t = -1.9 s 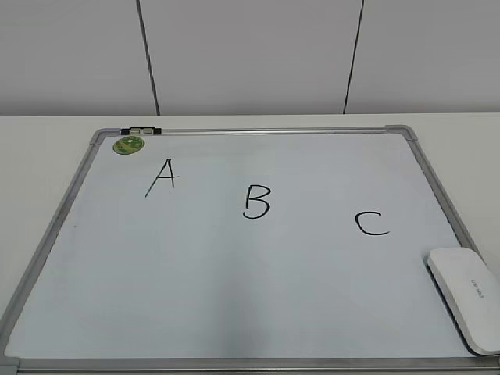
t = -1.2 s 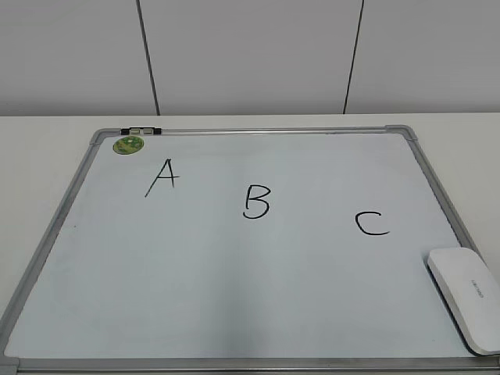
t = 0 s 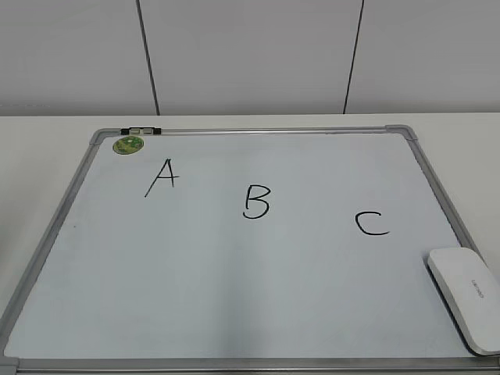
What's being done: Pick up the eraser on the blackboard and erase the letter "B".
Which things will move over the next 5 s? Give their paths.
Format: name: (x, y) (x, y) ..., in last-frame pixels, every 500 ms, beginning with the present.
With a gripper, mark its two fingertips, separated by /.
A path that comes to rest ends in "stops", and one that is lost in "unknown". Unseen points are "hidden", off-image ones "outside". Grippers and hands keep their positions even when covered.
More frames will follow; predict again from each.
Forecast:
robot's left gripper: outside outside/(9, 160) (27, 186)/(59, 186) (54, 206)/(73, 205) (55, 206)/(70, 205) (64, 208)/(65, 208) stops

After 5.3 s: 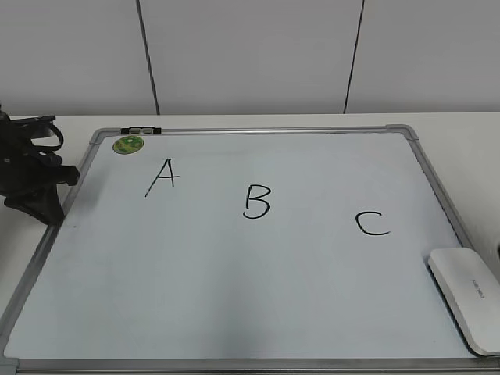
white board eraser: (471, 301) (471, 301) (471, 301) (471, 301) (471, 301) (471, 301) (468, 287) (461, 254) (406, 233) (349, 214) (292, 194)
robot's right gripper: outside (467, 287)/outside (457, 302)/outside (455, 307)/outside (454, 307)/outside (455, 310)/(497, 305) (457, 304)/(498, 298) (448, 268)/(491, 261) (349, 203)/(386, 189) (284, 183)/(316, 173) (268, 191)/(298, 181)

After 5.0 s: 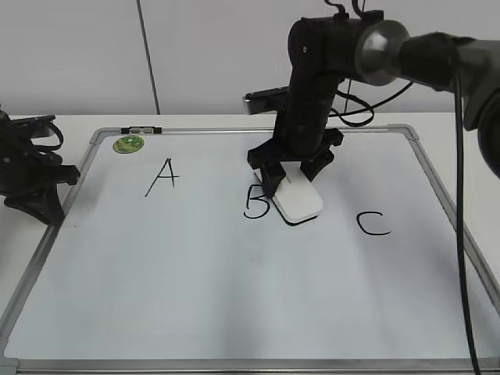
white board eraser: (287, 192) (263, 203) (242, 214) (229, 222) (256, 207) (290, 167) (320, 136) (369, 157) (419, 179) (448, 201) (437, 216)
robot's right gripper: (268, 193)/(298, 183) (263, 201)/(293, 190) (204, 235)/(234, 216) (209, 231)/(239, 213) (241, 211)/(272, 197) (276, 191)/(307, 181) (291, 100)/(326, 90) (373, 69)/(417, 60) (451, 168)/(497, 164) (424, 202)/(466, 199) (414, 221)/(452, 217)

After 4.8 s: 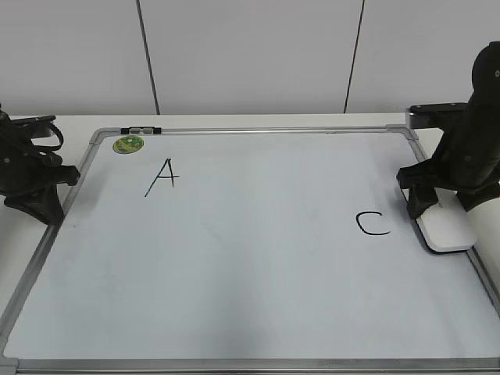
robot's left gripper: (66, 208)/(66, 208) (66, 208)/(67, 208) (65, 208)/(68, 208) (53, 166)/(87, 164) (36, 78)/(74, 76) outside outside stops
robot's right gripper: (416, 217)/(455, 213) (413, 222)/(452, 219) (414, 205)/(461, 201) (422, 116)/(467, 111) (465, 28)/outside outside outside stops

